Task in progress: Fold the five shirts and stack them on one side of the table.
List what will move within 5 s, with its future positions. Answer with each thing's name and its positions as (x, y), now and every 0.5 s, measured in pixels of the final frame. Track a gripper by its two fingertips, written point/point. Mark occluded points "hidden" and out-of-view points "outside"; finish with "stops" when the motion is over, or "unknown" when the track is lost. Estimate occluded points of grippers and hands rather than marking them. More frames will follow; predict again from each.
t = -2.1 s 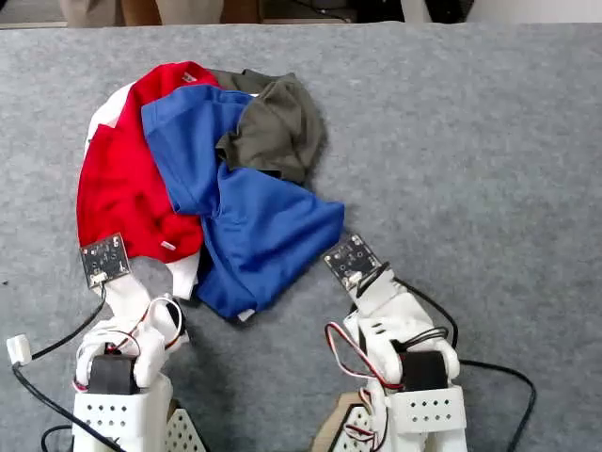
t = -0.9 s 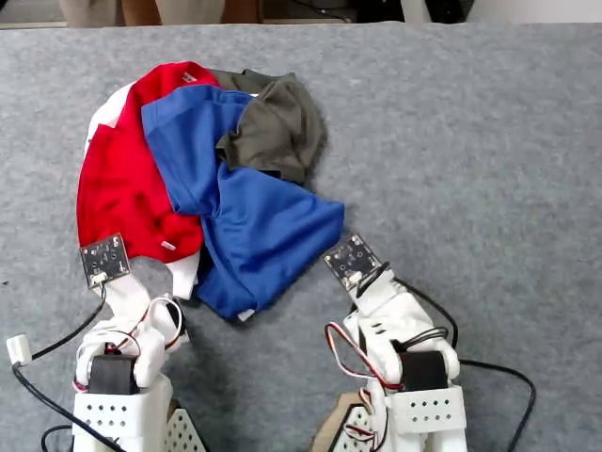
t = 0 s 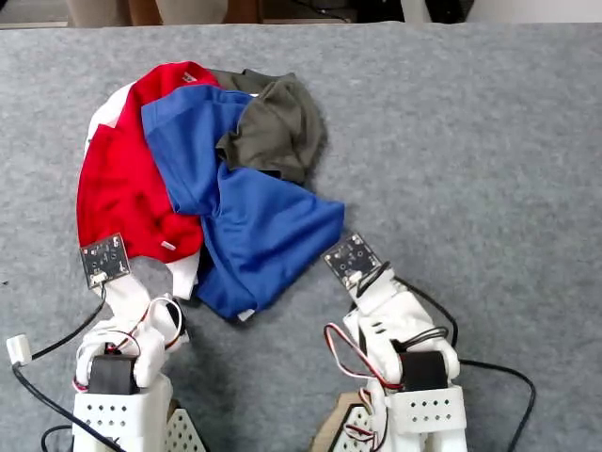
left gripper: (149, 330)/(155, 327) (149, 330)/(155, 327) (149, 330)/(156, 327) (152, 330)/(158, 327) (159, 330)/(166, 328) (142, 307)/(150, 307) (106, 260)/(118, 258) (100, 227)/(118, 223) (93, 195)/(117, 188) (106, 185)/(135, 175) (131, 178)/(159, 168)
right gripper: (376, 315)/(371, 319) (380, 293)/(373, 297) (391, 282)/(384, 284) (410, 283)/(403, 286) (426, 262)/(416, 265) (427, 226)/(410, 230) (398, 195)/(373, 202) (345, 170)/(320, 179) (291, 144)/(266, 155) (252, 149)/(231, 160) (264, 149)/(255, 153)

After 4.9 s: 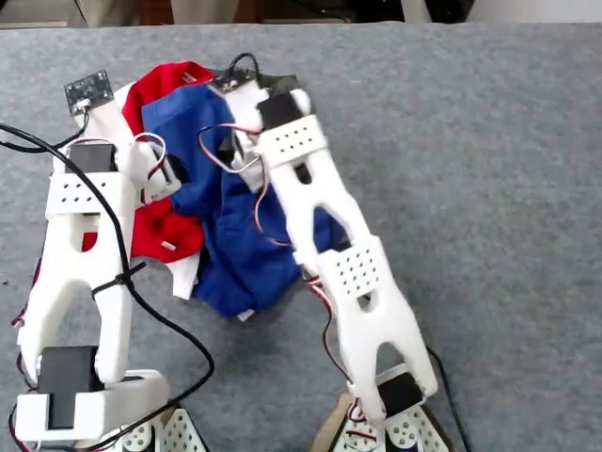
blue hoodie: (240, 202) (262, 186) (297, 179) (324, 176) (336, 178) (338, 178) (337, 180) (318, 182) (305, 192) (331, 202) (339, 204)
red shirt: (147, 168) (154, 168) (172, 166) (155, 171) (144, 176) (138, 179) (136, 179) (109, 183) (56, 196) (23, 197) (16, 195)
olive printed shirt: (249, 147) (253, 147) (260, 146) (264, 147) (269, 150) (270, 151) (268, 151) (239, 152) (182, 153) (147, 153) (140, 153)
white shirt: (156, 184) (156, 184) (163, 182) (157, 183) (155, 183) (155, 183) (155, 183) (133, 183) (87, 188) (61, 194) (57, 195)
left gripper: (134, 178)/(162, 168) (119, 179)/(147, 169) (139, 187)/(152, 180) (80, 188)/(90, 182) (97, 162)/(110, 154) (175, 150)/(192, 142) (196, 162)/(214, 152) (153, 157)/(163, 150) (63, 159)/(71, 153) (11, 169)/(18, 163) outside
right gripper: (250, 155)/(242, 160) (318, 122)/(309, 126) (377, 111)/(368, 114) (414, 110)/(406, 112) (435, 112)/(420, 115) (416, 120)/(393, 127) (375, 162)/(353, 171) (361, 184)/(351, 189) (369, 186)/(361, 189) (404, 185)/(397, 187) (412, 179)/(399, 182)

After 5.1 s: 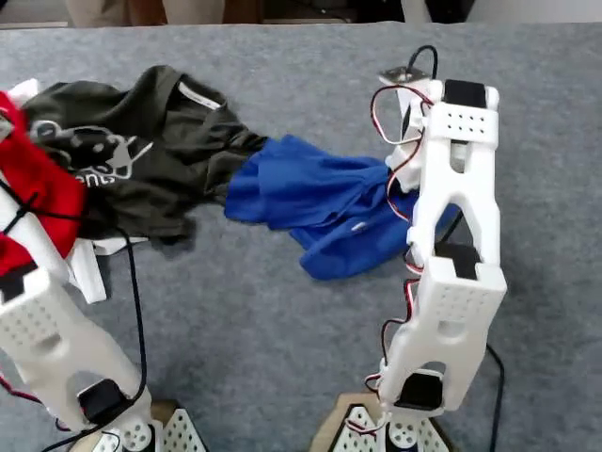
blue hoodie: (340, 204) (340, 206) (340, 206) (349, 206) (359, 206) (367, 206) (367, 206) (367, 206) (370, 207) (382, 202) (384, 200)
red shirt: (16, 195) (22, 196) (23, 196) (19, 200) (14, 204) (11, 210) (7, 221) (4, 233) (3, 239) stops
olive printed shirt: (139, 153) (140, 154) (140, 154) (144, 155) (148, 156) (143, 157) (107, 158) (70, 160) (62, 163) stops
white shirt: (56, 195) (56, 195) (56, 195) (53, 198) (49, 200) (44, 204) (34, 214) (25, 224) (23, 234) stops
left gripper: outside (87, 155)/(106, 144) (166, 174)/(188, 164) (129, 161)/(149, 150) (92, 148)/(111, 136) (60, 139)/(77, 128) (48, 149)/(61, 139) (36, 158)/(45, 151) (65, 153)/(83, 143) (142, 150)/(166, 145) (223, 181)/(248, 181)
right gripper: (412, 177)/(397, 181) (412, 168)/(389, 173) (340, 175)/(318, 186) (363, 168)/(341, 178) (385, 162)/(364, 170) (399, 157)/(379, 164) (384, 158)/(363, 167) (368, 160)/(346, 170) (367, 170)/(358, 174) (412, 152)/(404, 155) (422, 147)/(413, 149)

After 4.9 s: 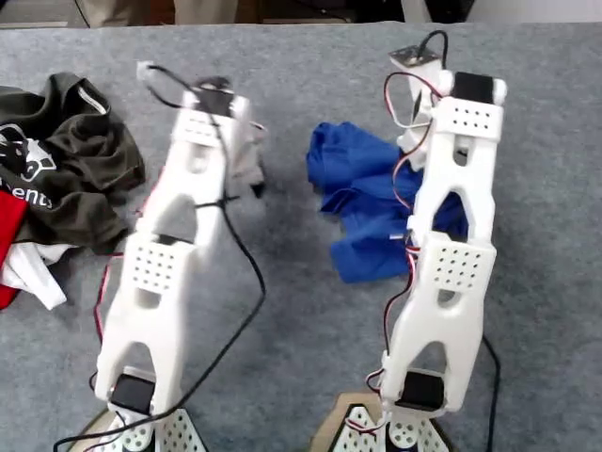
blue hoodie: (384, 201) (384, 200) (385, 200) (403, 190) (415, 188) (409, 185) (392, 181) (374, 182) (354, 189) (347, 193) (348, 192)
left gripper: (217, 179)/(243, 179) (246, 189)/(269, 190) (274, 199)/(294, 200) (306, 200)/(326, 202) (330, 204)/(342, 205) (308, 201)/(317, 202) (257, 194)/(266, 195) (215, 184)/(226, 185) (186, 170)/(204, 170) (219, 177)/(241, 176) (257, 194)/(271, 192)
right gripper: (421, 147)/(413, 150) (422, 146)/(414, 149) (423, 145)/(415, 147) (450, 130)/(441, 132) (482, 125)/(466, 130) (492, 124)/(473, 128) (487, 123)/(468, 128) (472, 132)/(455, 136) (442, 155)/(431, 159) (425, 182)/(417, 185) (429, 192)/(421, 195)

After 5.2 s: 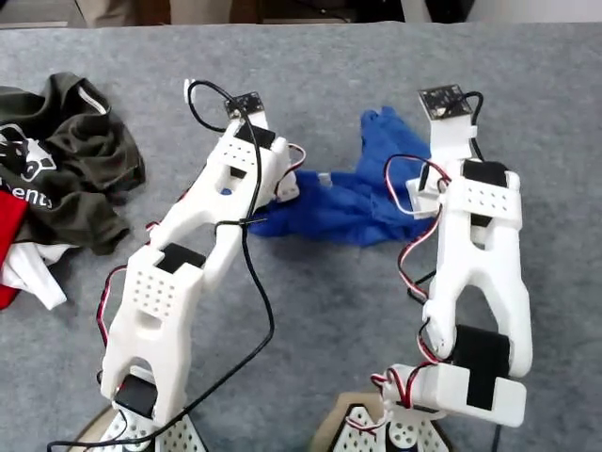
blue hoodie: (349, 192) (346, 200) (343, 211) (327, 223) (309, 229) (303, 233) (309, 234) (327, 231) (335, 231) stops
left gripper: (262, 200)/(271, 198) (240, 202)/(248, 201) (236, 229)/(243, 232) (212, 266)/(218, 271) (182, 273)/(189, 277) (166, 272)/(174, 276) (166, 278)/(176, 284) (162, 282)/(178, 291) (169, 282)/(190, 289) (176, 289)/(202, 292) (180, 294)/(204, 295)
right gripper: (434, 191)/(425, 194) (438, 205)/(429, 207) (442, 215)/(432, 217) (447, 205)/(430, 210) (438, 173)/(415, 180) (408, 164)/(389, 172) (420, 176)/(411, 180) (472, 183)/(463, 185) (502, 192)/(488, 193) (529, 189)/(510, 192) (535, 183)/(515, 187)

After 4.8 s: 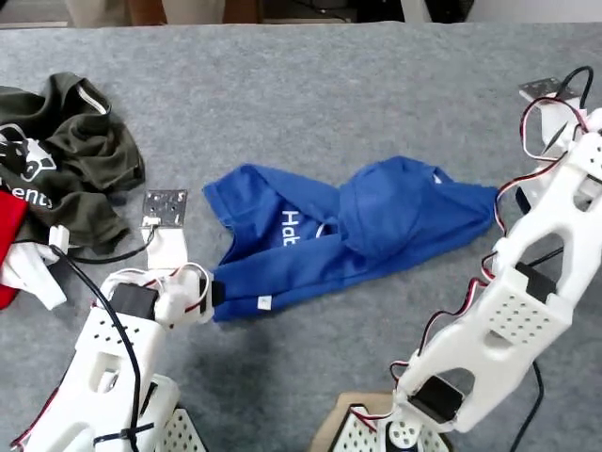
blue hoodie: (339, 231) (339, 231) (338, 233) (338, 233) (338, 233) (339, 234) (346, 234) (357, 233) (362, 233) stops
left gripper: (179, 294)/(205, 295) (182, 295)/(202, 295) (187, 297)/(199, 298) (186, 290)/(196, 291) (185, 276)/(197, 277) (185, 284)/(196, 285) (184, 285)/(196, 286) (184, 282)/(197, 283) (187, 283)/(201, 284) stops
right gripper: (533, 185)/(514, 188) (535, 180)/(515, 184) (530, 172)/(510, 177) (510, 160)/(489, 166) (449, 135)/(427, 142) (412, 163)/(399, 168) (423, 179)/(413, 183) (466, 187)/(456, 189) (476, 176)/(462, 178) (471, 175)/(454, 178) (497, 198)/(488, 198)

